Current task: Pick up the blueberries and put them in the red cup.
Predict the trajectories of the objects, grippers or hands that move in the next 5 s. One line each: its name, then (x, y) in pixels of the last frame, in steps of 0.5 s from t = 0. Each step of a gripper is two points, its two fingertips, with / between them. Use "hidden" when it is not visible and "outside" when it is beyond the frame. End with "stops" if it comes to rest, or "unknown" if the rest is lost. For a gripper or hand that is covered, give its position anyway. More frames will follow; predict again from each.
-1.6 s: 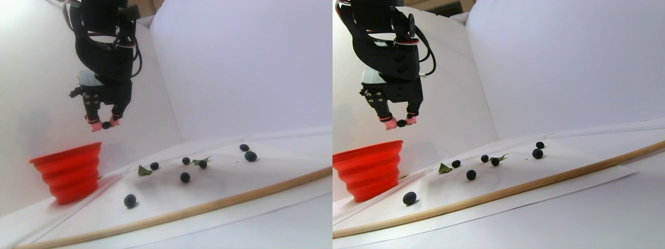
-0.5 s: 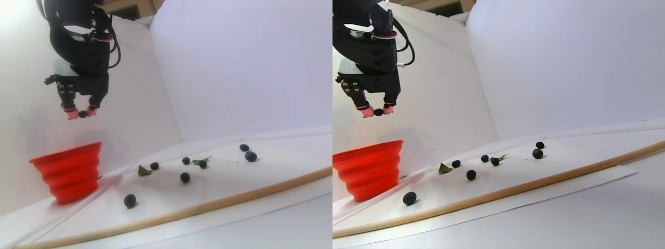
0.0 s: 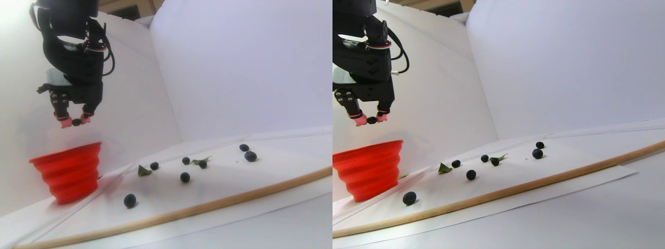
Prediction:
black gripper with pink tips: (68, 125)/(84, 120) (62, 129)/(82, 125) (56, 133)/(80, 129) (75, 136)/(97, 131) (91, 135)/(112, 131) (107, 137)/(126, 133) (122, 138)/(139, 134) (132, 140)/(148, 135) (135, 145)/(151, 140) (138, 150)/(155, 144) (142, 155)/(158, 148)

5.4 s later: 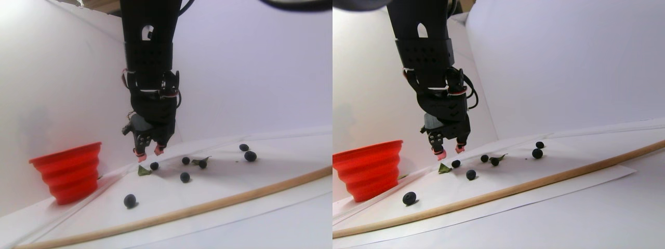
dark blueberry: (155, 166) (155, 166) (155, 166) (154, 166) (154, 166) (154, 166) (154, 166) (154, 167) (148, 160) (140, 150) (133, 138)
black gripper with pink tips: (142, 159)/(158, 151) (143, 162)/(159, 155) (143, 165)/(160, 158) (144, 166)/(160, 160) (145, 167)/(161, 161) (146, 168)/(161, 163) (146, 168)/(161, 163) (146, 169)/(161, 164) (141, 163)/(155, 158) (133, 154)/(148, 148) (125, 140)/(140, 136)

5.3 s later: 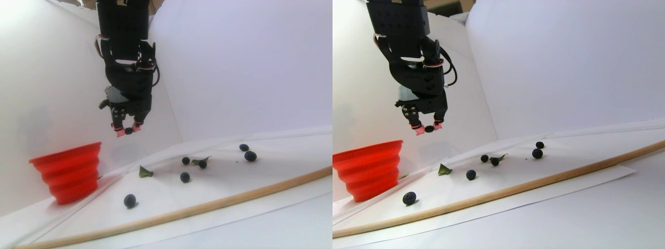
dark blueberry: (129, 131) (115, 124) (102, 124) (88, 125) (81, 125) (76, 133) hidden hidden hidden hidden hidden
black gripper with pink tips: (120, 133)/(136, 129) (107, 126)/(122, 122) (93, 126)/(109, 122) (80, 127)/(96, 122) (72, 127)/(90, 122) (66, 135)/(85, 131) (61, 137)/(85, 132) (75, 135)/(99, 130) (96, 132)/(117, 127) (113, 130)/(133, 125) (125, 131)/(145, 126)

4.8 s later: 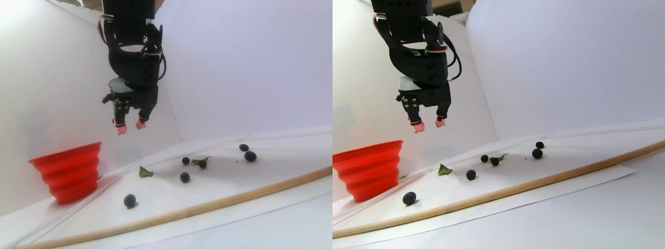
black gripper with pink tips: (122, 131)/(141, 126) (132, 131)/(152, 127) (140, 129)/(160, 123) (149, 135)/(168, 130) (159, 138)/(180, 132) (167, 137)/(187, 131) (172, 142)/(191, 136) (175, 147)/(194, 141) (176, 151)/(195, 144) (176, 156)/(195, 149) (176, 160)/(195, 153)

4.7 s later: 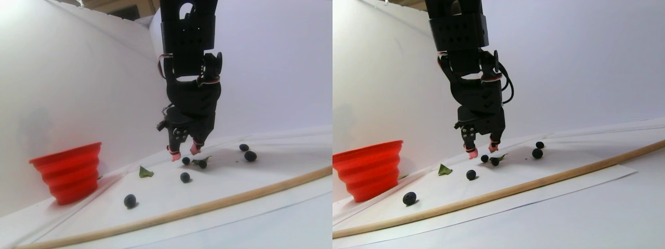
small dark blueberry: (186, 161) (186, 161) (186, 161) (186, 161) (186, 161) (186, 161) (187, 159) (182, 155) (178, 150) (163, 142) (147, 138)
black gripper with pink tips: (176, 158)/(195, 150) (177, 162)/(195, 155) (177, 162)/(195, 155) (177, 164)/(196, 156) (177, 164)/(196, 157) (179, 164)/(195, 157) (181, 162)/(193, 156) (176, 158)/(189, 152) (170, 154)/(185, 148) (156, 144)/(170, 140) (140, 140)/(155, 136)

